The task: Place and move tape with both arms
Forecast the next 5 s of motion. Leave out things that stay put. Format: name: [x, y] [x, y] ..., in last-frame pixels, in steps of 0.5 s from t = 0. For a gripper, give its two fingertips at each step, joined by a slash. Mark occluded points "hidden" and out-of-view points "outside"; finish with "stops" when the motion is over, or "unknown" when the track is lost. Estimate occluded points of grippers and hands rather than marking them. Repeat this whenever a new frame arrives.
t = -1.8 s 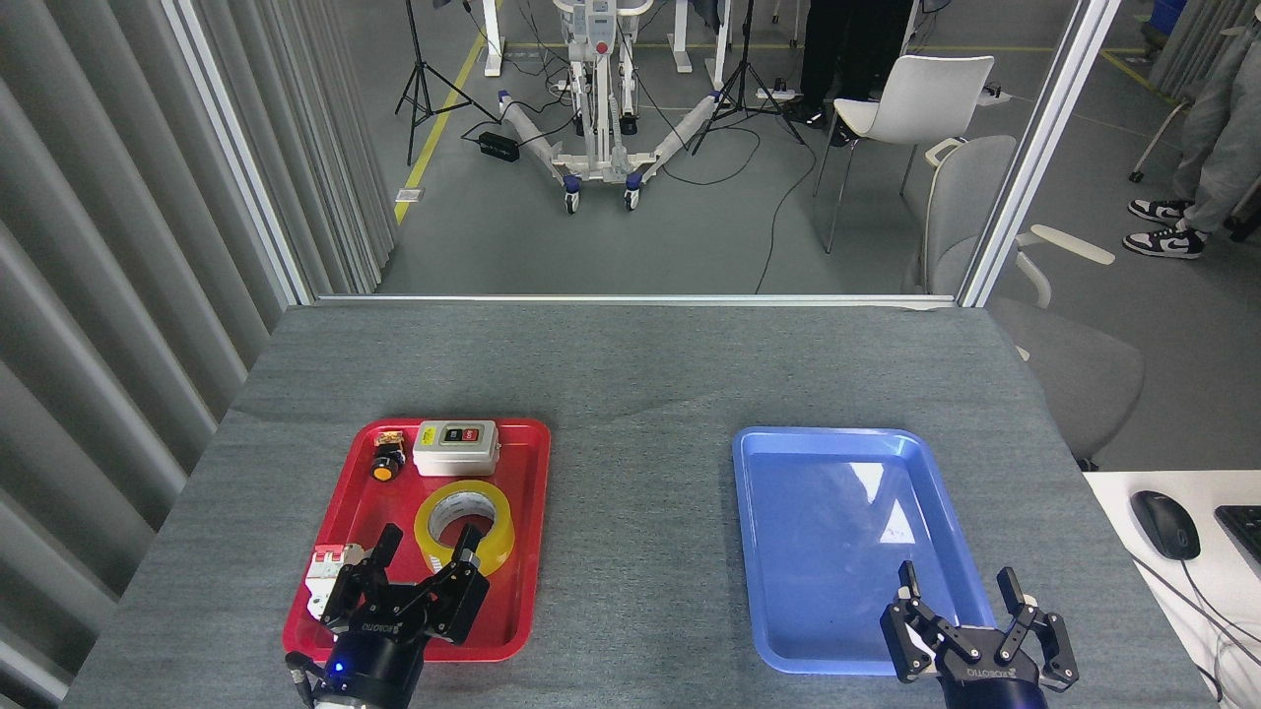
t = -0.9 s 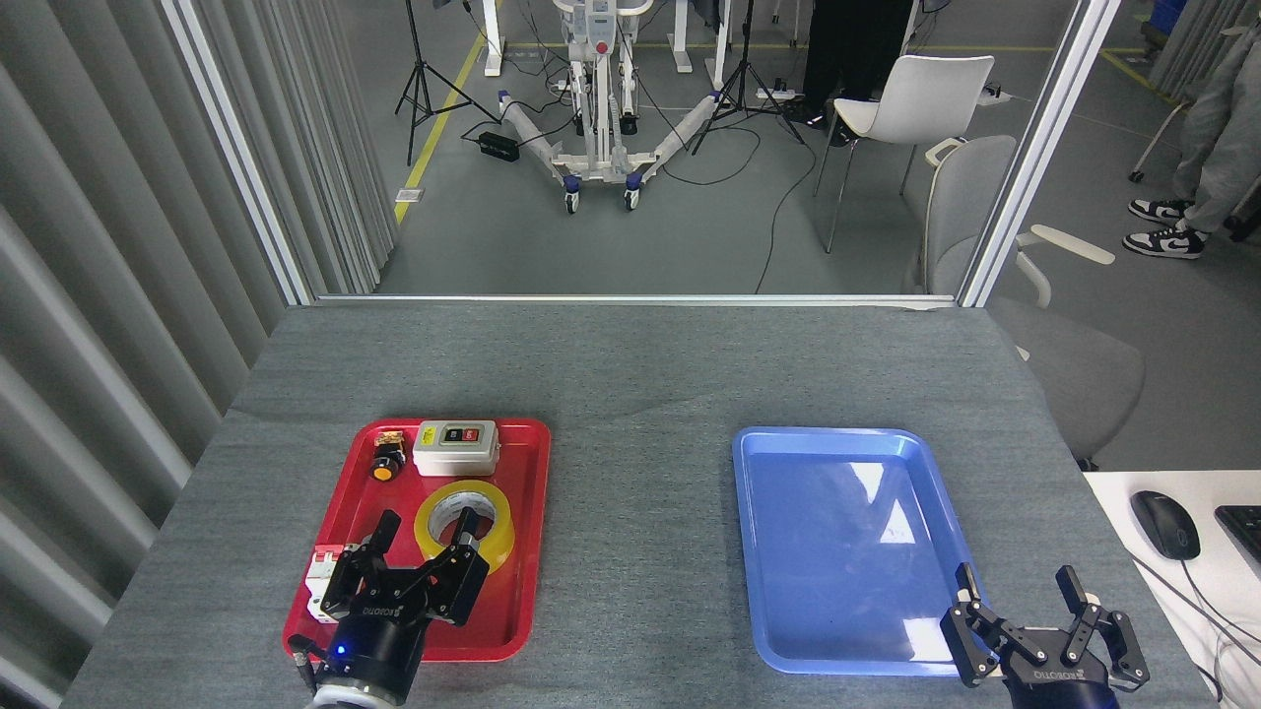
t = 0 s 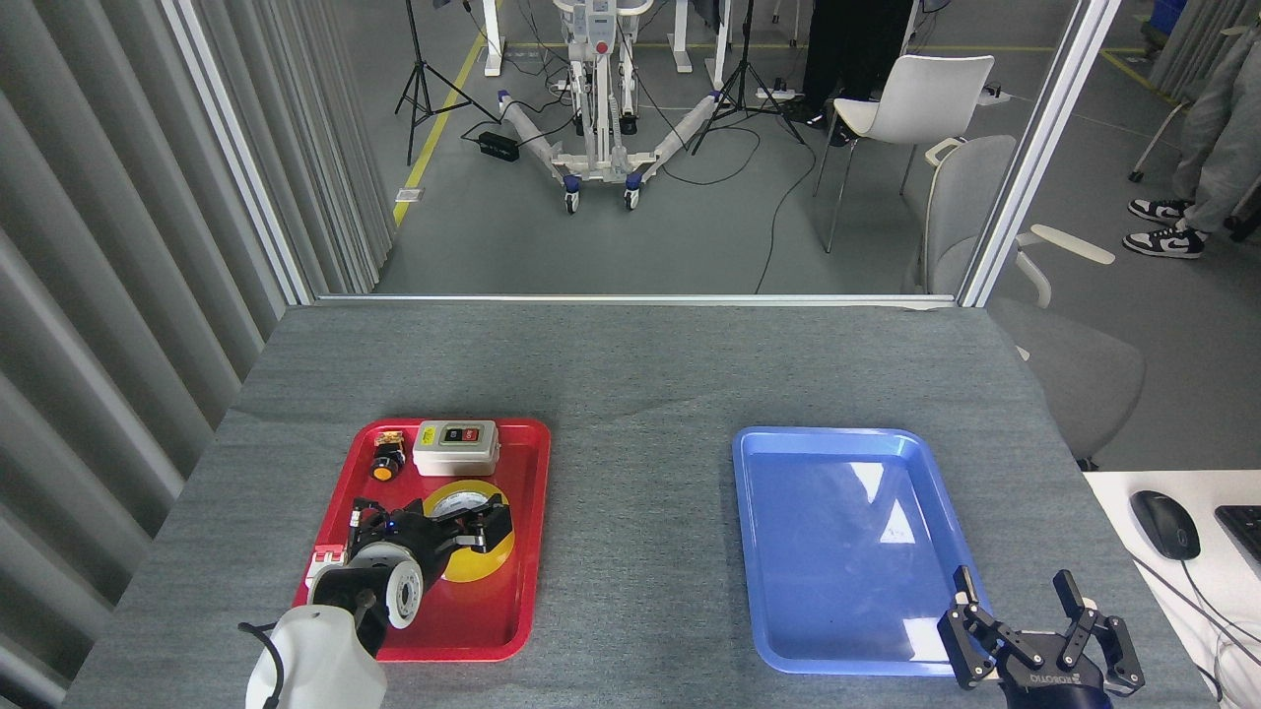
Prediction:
yellow tape roll: [465, 528] [465, 528] [465, 528] [465, 528] [465, 528] [465, 528] [465, 528] [465, 528] [465, 528] [467, 526] [485, 510]
robot's left gripper: [421, 506]/[493, 499] [399, 496]/[472, 496] [402, 493]/[475, 491] [417, 512]/[488, 515] [428, 508]/[498, 514] [413, 506]/[483, 510] [392, 521]/[464, 518] [397, 526]/[453, 527] [405, 521]/[440, 522] [419, 516]/[427, 516] [445, 495]/[445, 495]
robot's right gripper: [1055, 572]/[962, 570] [1040, 574]/[948, 570] [1033, 576]/[942, 571] [1029, 576]/[939, 571] stops

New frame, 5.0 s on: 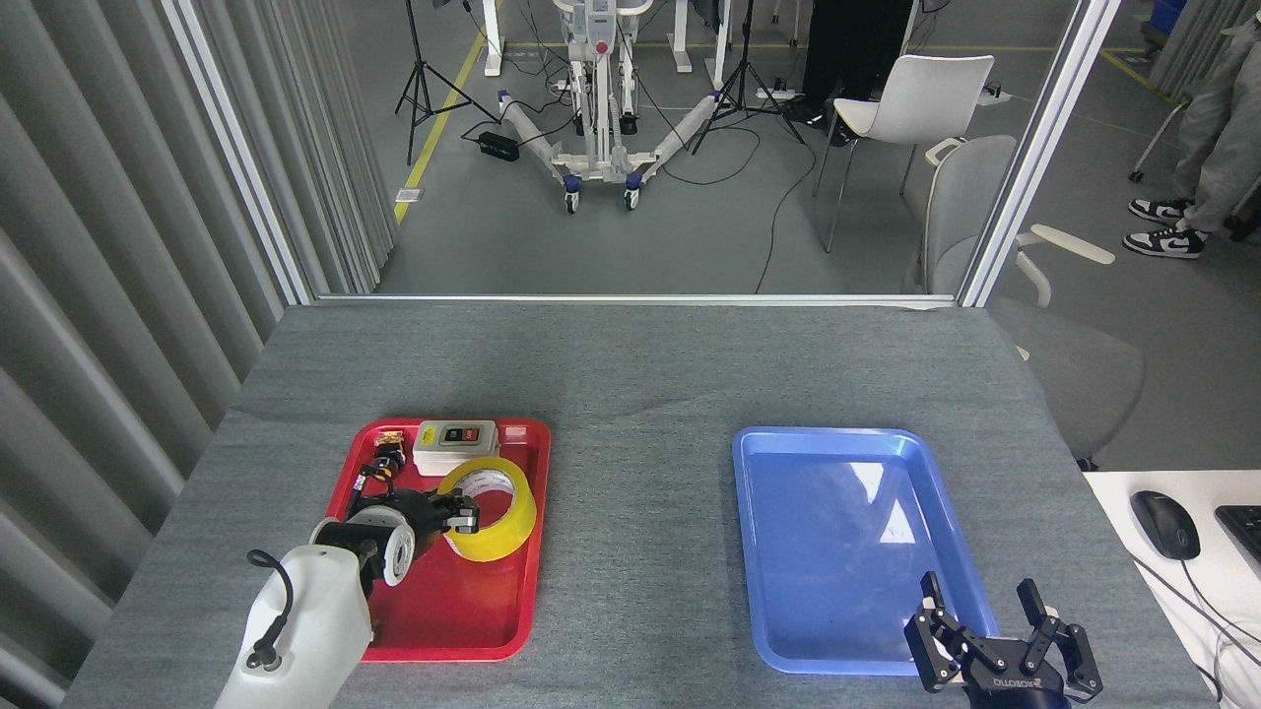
yellow tape roll: [487, 508] [498, 498] [537, 527] [604, 589] [660, 646] [669, 667] [667, 674] [663, 670] [662, 668] [656, 665] [653, 662]
robot's left gripper: [447, 493]/[447, 493] [460, 479]/[460, 479] [518, 510]/[518, 510] [587, 556]/[587, 556] [646, 611]/[646, 611] [650, 657]/[650, 657] [647, 643]/[647, 643] [645, 641]/[645, 641] [645, 639]/[645, 639] [641, 637]/[641, 637] [636, 633]/[636, 633]
robot's right gripper: [1021, 579]/[931, 574] [1010, 589]/[922, 584] [1002, 584]/[923, 576] [1017, 561]/[952, 565] [973, 546]/[941, 542] [909, 593]/[916, 595] [816, 650]/[843, 674] [775, 680]/[810, 705] outside [666, 696]/outside [643, 655]/[672, 680]

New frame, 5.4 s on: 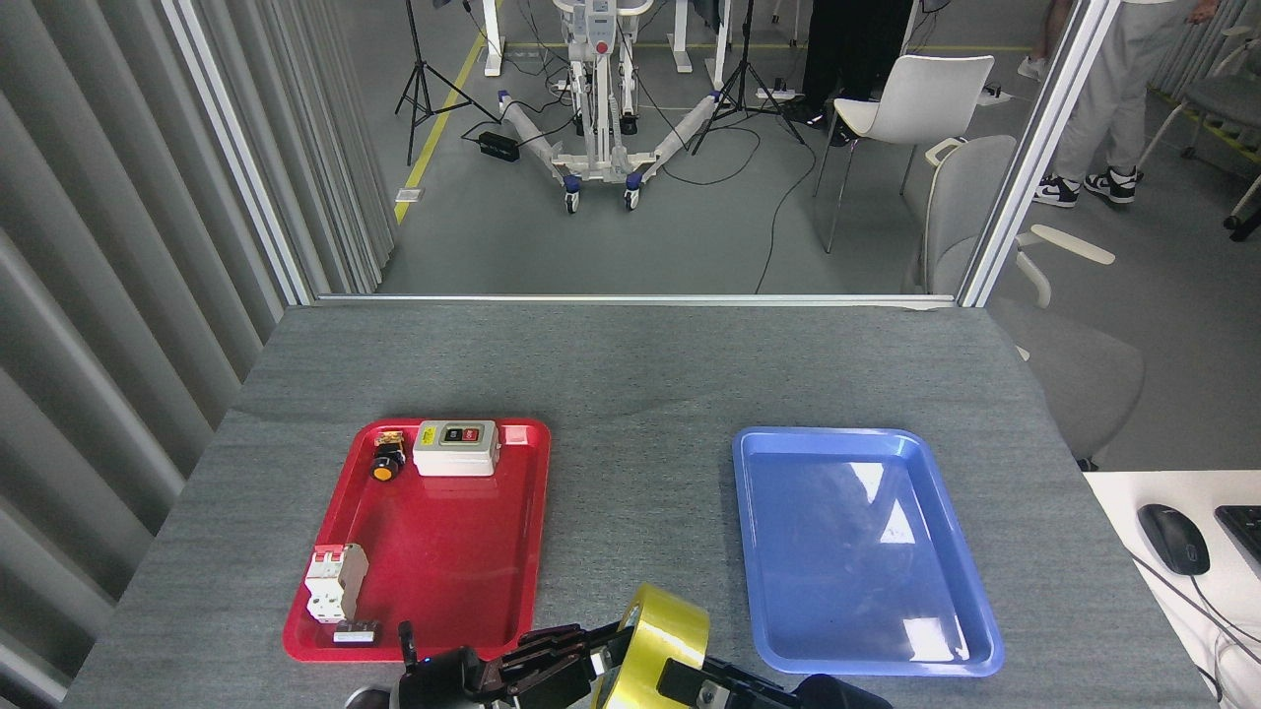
yellow tape roll: [652, 660] [652, 660] [652, 661] [652, 662] [653, 662] [661, 662] [673, 659] [694, 642] [812, 581] [860, 509] [882, 452]
robot's left gripper: [636, 632]/[636, 632] [636, 630]/[636, 630] [635, 630]/[635, 630] [632, 630]/[632, 630] [630, 630]/[630, 630] [631, 633]/[631, 633] [605, 618]/[616, 654] [587, 599]/[599, 632] [447, 501]/[483, 476] [422, 497]/[450, 467] [442, 520]/[470, 492]
robot's right gripper: [642, 654]/[665, 675] [647, 660]/[661, 673] [649, 661]/[662, 674] [649, 662]/[663, 675] [650, 662]/[663, 674] [675, 664]/[687, 677] [682, 662]/[693, 672] [696, 651]/[705, 659] [808, 591]/[812, 596] [871, 452]/[866, 452] [858, 445]/[848, 445]

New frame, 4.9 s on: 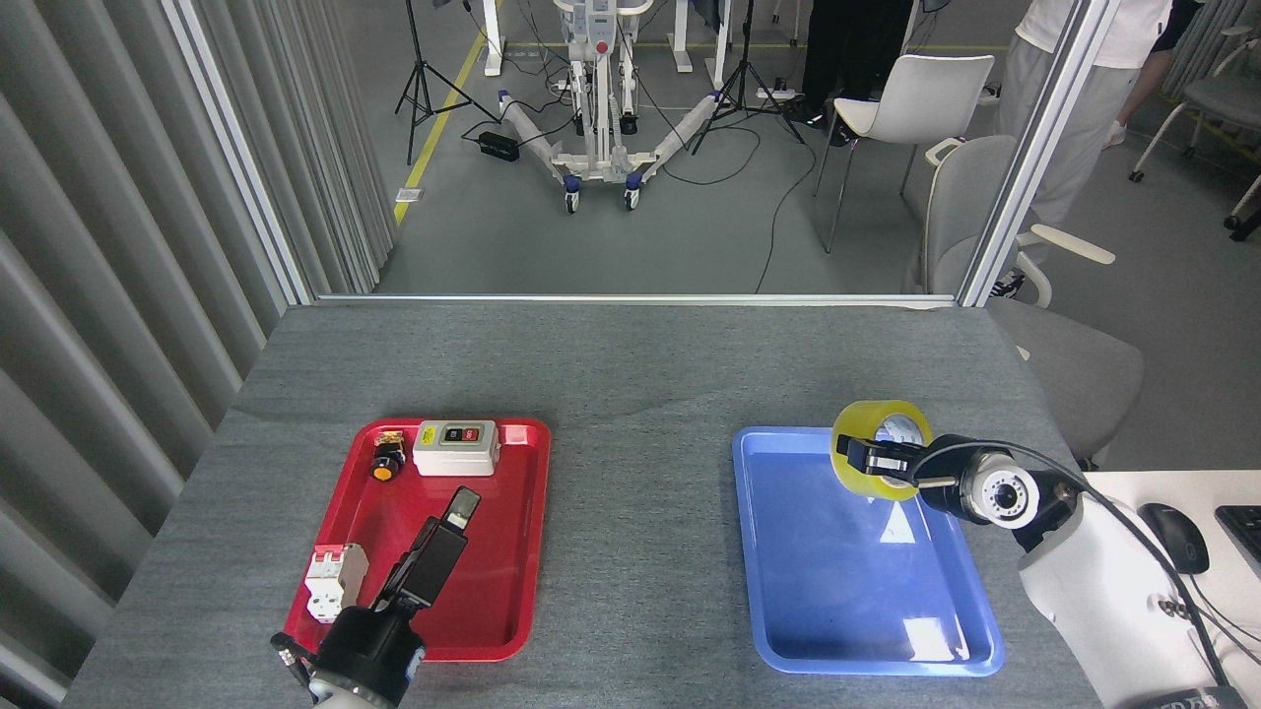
yellow tape roll: [881, 449] [891, 469] [872, 506] [860, 525] [852, 533] stops
robot's left gripper: [442, 519]/[469, 491] [381, 499]/[458, 495] [393, 528]/[474, 531] [375, 505]/[453, 504] [372, 492]/[450, 492] stops
robot's right gripper: [855, 444]/[846, 443] [862, 467]/[852, 468] [837, 518]/[828, 520] [832, 533]/[818, 537] [842, 532]/[805, 543] [852, 500]/[803, 510] [928, 432]/[862, 442] [988, 485]/[904, 493] [1020, 540]/[933, 544] [1016, 519]/[932, 516] [1009, 523]/[926, 518]

